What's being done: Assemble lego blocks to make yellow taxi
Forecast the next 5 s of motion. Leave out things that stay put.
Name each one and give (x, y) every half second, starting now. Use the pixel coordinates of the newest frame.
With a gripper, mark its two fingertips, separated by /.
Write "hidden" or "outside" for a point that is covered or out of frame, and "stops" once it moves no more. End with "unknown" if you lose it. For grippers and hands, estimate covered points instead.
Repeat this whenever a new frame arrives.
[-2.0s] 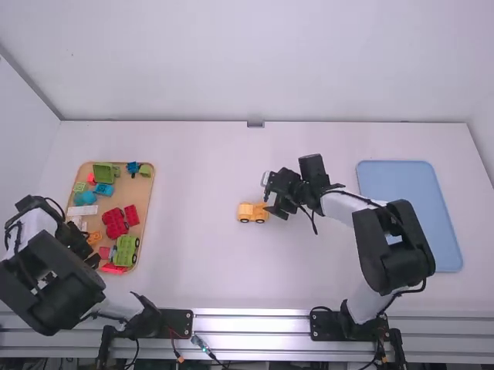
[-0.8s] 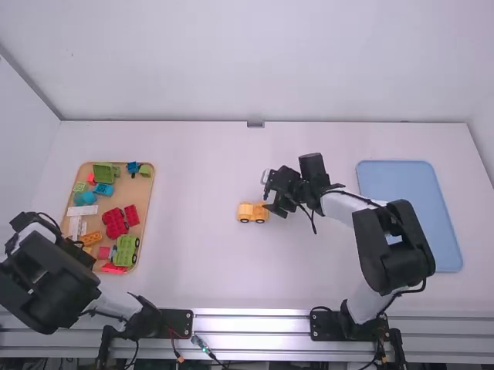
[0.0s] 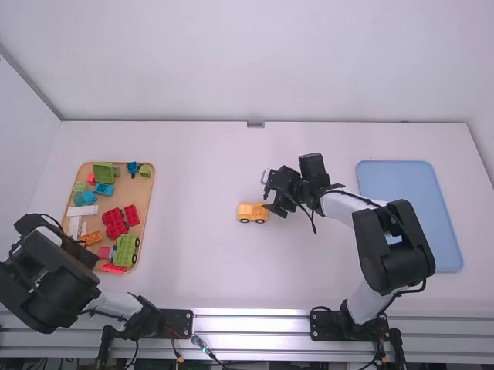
robot's left gripper: (92, 268)/(72, 256) (92, 268)/(73, 256) (87, 261)/(79, 257) (91, 265)/(79, 258) (90, 265)/(81, 260) (91, 258)/(80, 252) (94, 252)/(83, 244) (95, 252)/(87, 248) (94, 252)/(87, 248) (93, 255)/(88, 249) (69, 207)/(69, 197)
robot's right gripper: (264, 205)/(272, 177) (264, 205)/(272, 177) (262, 206)/(270, 178) (260, 208)/(267, 180) (260, 208)/(267, 180) (260, 208)/(267, 180) (260, 209)/(267, 180) (260, 209)/(267, 180) (260, 209)/(267, 180) (260, 209)/(267, 180) (252, 194)/(264, 167)

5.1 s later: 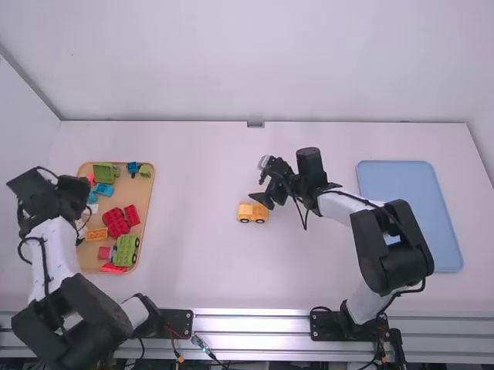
yellow lego brick: hidden (192, 152) (237, 166) (238, 168) (238, 169) (238, 170) (252, 164) (279, 179) (287, 205) (282, 214) (281, 215)
robot's left gripper: (82, 190)/(84, 181) (206, 156)/(211, 159) (239, 168)/(241, 174) (241, 171)/(242, 178) (242, 172)/(242, 179) (242, 172)/(243, 180) (235, 164)/(244, 185) (203, 165)/(226, 182) (203, 160)/(224, 179) (203, 161)/(224, 180) (204, 164)/(223, 184)
robot's right gripper: (250, 194)/(262, 168) (250, 178)/(251, 151) (253, 174)/(249, 150) (241, 178)/(237, 159) (237, 177)/(235, 162) (235, 172)/(234, 167) (242, 161)/(245, 156) (279, 179)/(285, 175) (284, 205)/(288, 199) (279, 216)/(280, 209) (278, 223)/(283, 198)

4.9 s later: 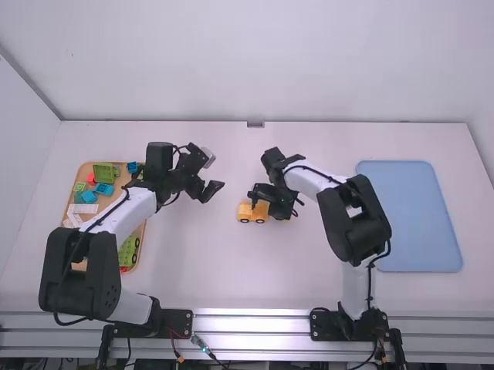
robot's left gripper: (204, 164)/(223, 184) (212, 166)/(227, 191) (234, 182)/(234, 213) (239, 187)/(237, 218) (239, 188)/(237, 218) (238, 188)/(237, 218) (238, 188)/(237, 218) (238, 188)/(237, 218) (243, 191)/(241, 221) (245, 196)/(243, 225) (246, 196)/(244, 226)
robot's right gripper: (279, 218)/(282, 203) (275, 217)/(281, 191) (282, 204)/(287, 181) (281, 214)/(283, 188) (276, 225)/(277, 198) (281, 221)/(285, 194) (280, 221)/(283, 201) (280, 222)/(282, 211) (280, 220)/(281, 213) (280, 218)/(282, 211) (279, 213)/(280, 205)

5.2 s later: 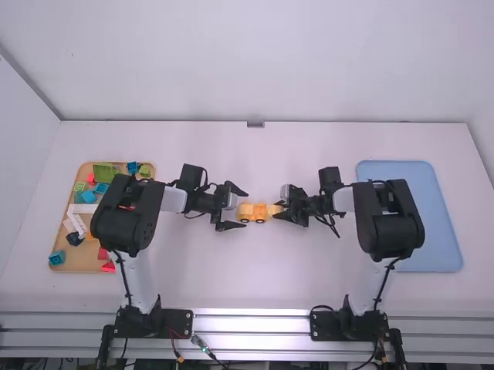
yellow lego brick: (276, 210) (264, 210) (261, 209) stops
robot's left gripper: (248, 196)/(246, 225) (251, 198)/(250, 225) (256, 203)/(255, 228) (255, 205)/(255, 225) stops
robot's right gripper: (273, 215)/(274, 207) (262, 215)/(262, 206) (260, 214)/(260, 206) stops

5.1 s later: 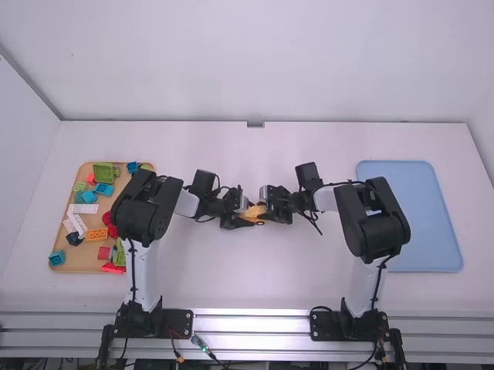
robot's left gripper: (255, 207)/(254, 223) (255, 207)/(254, 223) (255, 207)/(254, 223) (255, 207)/(254, 223) (254, 207)/(254, 223) (254, 207)/(254, 223) (254, 207)/(254, 223) (254, 203)/(254, 230) (229, 195)/(234, 220) (137, 178)/(160, 167) (99, 221)/(110, 191)
robot's right gripper: (258, 216)/(257, 205) (257, 215)/(257, 206) (257, 223)/(257, 198) (261, 205)/(261, 203) (255, 210)/(255, 210) (256, 210)/(256, 210) (264, 216)/(266, 189) (271, 209)/(277, 183) (271, 208)/(277, 182) (272, 203)/(279, 176) (272, 203)/(279, 176)

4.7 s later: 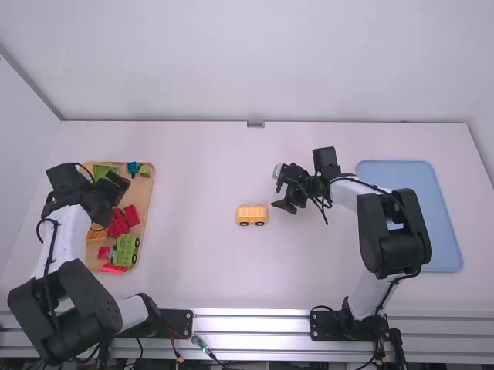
long orange lego brick: (96, 234) (96, 234) (96, 234) hidden hidden hidden hidden hidden hidden hidden (198, 174)
robot's left gripper: (113, 208)/(129, 181) (95, 228)/(106, 198) (92, 236)/(103, 208) (90, 241)/(98, 217) (97, 244)/(103, 226) (103, 245)/(107, 231) (101, 242)/(103, 232) (101, 236)/(104, 228) (94, 224)/(97, 215) (137, 183)/(142, 179) (208, 181)/(212, 184)
robot's right gripper: (272, 203)/(279, 176) (272, 203)/(279, 176) (272, 202)/(279, 175) (272, 202)/(279, 175) (272, 202)/(279, 175) (272, 203)/(279, 176) (272, 203)/(279, 176) (272, 203)/(279, 176) (272, 203)/(279, 176) (264, 201)/(268, 173) (256, 184)/(257, 155)

